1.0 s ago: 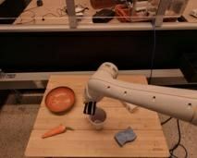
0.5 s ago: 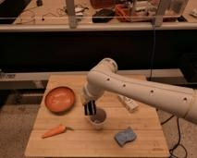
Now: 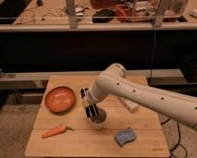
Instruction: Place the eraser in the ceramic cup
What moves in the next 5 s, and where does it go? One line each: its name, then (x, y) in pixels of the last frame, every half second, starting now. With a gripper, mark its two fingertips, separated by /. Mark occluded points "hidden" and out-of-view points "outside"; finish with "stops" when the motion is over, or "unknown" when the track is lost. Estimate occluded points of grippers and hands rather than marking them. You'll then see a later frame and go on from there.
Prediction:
black and white striped eraser: (90, 103) (90, 101) (91, 102) (91, 105) (93, 106) (95, 107) (94, 108) (93, 109) (93, 110) (94, 112) (93, 114)
robot's right gripper: (87, 106)/(85, 107) (88, 105)/(86, 106) (89, 106)/(88, 107) (89, 108)/(88, 110) (91, 110)/(90, 112) (94, 110)/(93, 112) (92, 112)/(92, 113) (92, 113)/(91, 114) (93, 110)/(91, 120) (96, 106)/(92, 127) (95, 105)/(91, 126)

